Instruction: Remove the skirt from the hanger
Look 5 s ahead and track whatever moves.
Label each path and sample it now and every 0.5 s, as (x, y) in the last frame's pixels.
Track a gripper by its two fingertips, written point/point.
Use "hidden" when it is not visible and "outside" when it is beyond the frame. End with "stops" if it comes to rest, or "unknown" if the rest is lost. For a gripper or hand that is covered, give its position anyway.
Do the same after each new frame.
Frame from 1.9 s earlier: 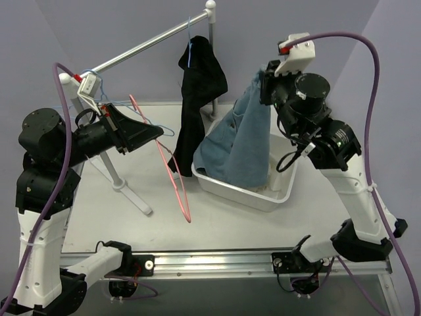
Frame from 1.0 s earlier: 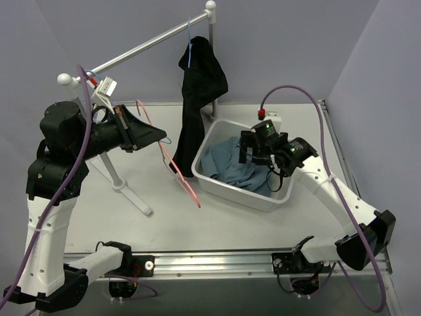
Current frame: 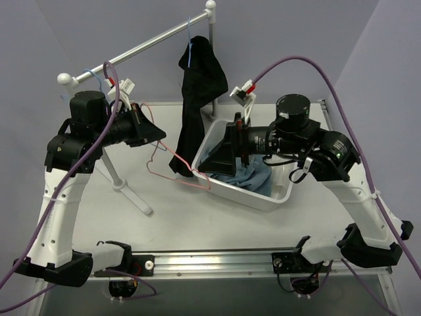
pink wire hanger: (170, 163) (165, 160) (172, 171) (186, 173) (193, 141) (162, 103) (148, 89) (139, 100) (116, 94) (128, 106) (115, 91)
robot's left gripper: (165, 134)/(165, 134) (160, 136)/(161, 136) (150, 140)/(171, 136) (132, 140)/(153, 139) (97, 156)/(122, 149) (99, 181)/(122, 172) (102, 186)/(124, 177) (106, 186)/(129, 178) (110, 185)/(133, 177) (117, 179)/(137, 173) (118, 173)/(136, 173)
robot's right gripper: (199, 167)/(208, 156) (191, 182)/(201, 173) (202, 180)/(202, 180) (226, 182)/(226, 182) (231, 158)/(231, 158) (191, 115)/(191, 115) (174, 103)/(174, 103) (166, 109)/(166, 109) (159, 128)/(171, 121) (180, 96)/(202, 92) (177, 103)/(197, 99)

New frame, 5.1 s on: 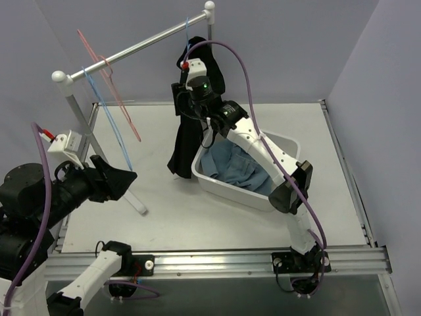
pink wire hanger: (111, 87) (126, 109) (120, 99) (124, 111) (121, 111) (120, 114) (115, 115) (114, 112) (112, 112) stops
black pleated skirt: (195, 103) (180, 101) (176, 97) (177, 100) (180, 133) (189, 165) (190, 186) (187, 183) (184, 177) stops
blue wire hanger: (190, 57) (178, 58) (173, 52) (174, 53) (172, 86) (172, 116) (167, 137) (165, 137) (164, 138) stops
robot's left gripper: (117, 173)/(136, 173) (121, 169)/(143, 170) (130, 155)/(150, 157) (127, 141)/(147, 144) (133, 124)/(153, 124) (153, 106)/(174, 110) (161, 110)/(184, 115) (175, 118)/(177, 119) (170, 118)/(173, 119) (169, 120)/(171, 120) (166, 121)/(169, 121)
robot's right gripper: (177, 102)/(192, 99) (184, 96)/(184, 96) (181, 91)/(181, 91) (183, 97)/(183, 97) (193, 131)/(193, 131) (201, 158)/(201, 158) (201, 173)/(201, 173) (200, 175)/(203, 172) (231, 189)/(243, 176) (237, 182)/(253, 172) (243, 181)/(247, 179)

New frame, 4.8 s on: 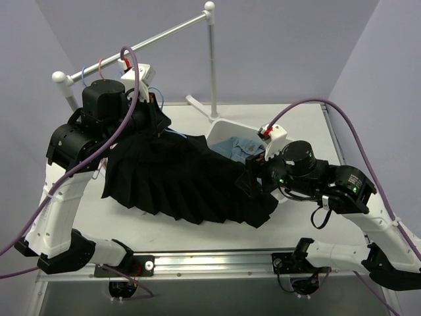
pink wire hanger: (111, 113) (111, 113) (112, 113) (113, 112) (118, 112) (118, 112) (118, 111) stops
black pleated skirt: (182, 178) (182, 178) (177, 180) (170, 183) (154, 202) (155, 205) stops
blue wire hanger: (161, 140) (161, 140) (166, 138) (173, 137) (172, 140) (167, 148) (166, 156) (187, 148) (192, 115) (178, 61) (168, 68)
robot's left gripper: (167, 120)/(170, 121) (166, 121)/(169, 122) (166, 120)/(169, 120) (159, 113)/(162, 113) (164, 113)/(166, 113) (166, 117)/(169, 117) (163, 129)/(167, 129) (126, 129)/(151, 130) (113, 173)/(139, 172) (123, 199)/(147, 197) (121, 200)/(146, 198)
robot's right gripper: (237, 181)/(250, 174) (249, 183)/(249, 183) (297, 169)/(297, 169) (332, 190)/(332, 190) (243, 170)/(262, 165) (218, 150)/(235, 139) (218, 171)/(218, 171) (224, 157)/(224, 157) (213, 92)/(213, 92) (205, 39)/(205, 39) (188, 65)/(188, 65)

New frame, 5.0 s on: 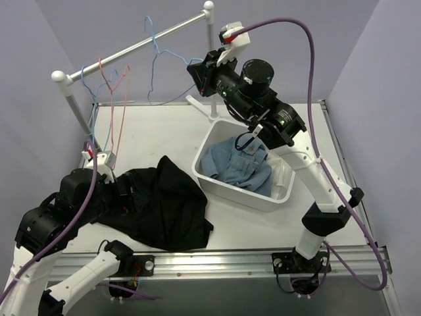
pink wire hanger: (117, 109) (116, 110) (122, 111) (123, 111) (126, 110) (130, 108) (127, 108) (127, 109) (120, 110) stops
black pleated skirt: (155, 207) (155, 207) (155, 207) (155, 208) (163, 212) (174, 216) (207, 180) (244, 117) (252, 127) (261, 139) (261, 146)
blue wire hanger: (168, 68) (149, 93) (138, 86) (140, 98) (143, 101) (145, 99) (145, 101) (148, 99) (141, 98) (145, 97) (145, 96)
robot's left gripper: (121, 200)/(146, 198) (124, 197)/(149, 194) (121, 194)/(145, 190) (114, 184)/(139, 179) (111, 185)/(135, 180) (108, 186)/(132, 180) (123, 177)/(147, 173) (121, 180)/(145, 176) (123, 183)/(147, 178) (132, 178)/(155, 175) (134, 179)/(157, 175)
robot's right gripper: (188, 66)/(188, 66) (177, 108)/(180, 106) (171, 139)/(194, 126) (165, 210)/(183, 194) (156, 218)/(169, 210) (171, 199)/(171, 199) (227, 137)/(227, 137) (263, 63)/(263, 63) (250, 94)/(250, 94) (286, 112)/(286, 112) (285, 128)/(285, 128)

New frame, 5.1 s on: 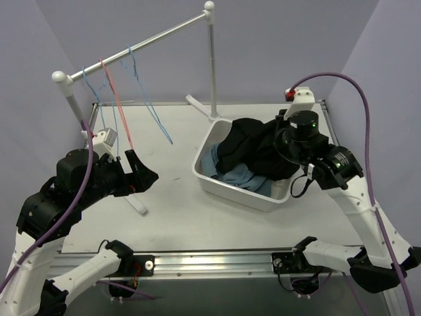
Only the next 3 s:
blue denim skirt: (237, 166) (237, 166) (239, 167) (245, 168) (260, 171) stops
black pleated skirt: (260, 148) (251, 153) (249, 158) (253, 159) (269, 161) (272, 162) (274, 163)
white plastic basket: (245, 165) (245, 165) (248, 166) (256, 166) (273, 168) stops
robot's left gripper: (134, 178)/(157, 175) (130, 181)/(153, 177) (130, 182)/(153, 178) (127, 185)/(150, 180) (132, 182)/(154, 178) stops
robot's right gripper: (276, 128)/(276, 128) (239, 157)/(239, 157) (231, 176)/(231, 176) (225, 176)/(232, 176) (240, 180)/(262, 179) (254, 173)/(277, 172) (261, 162)/(286, 161)

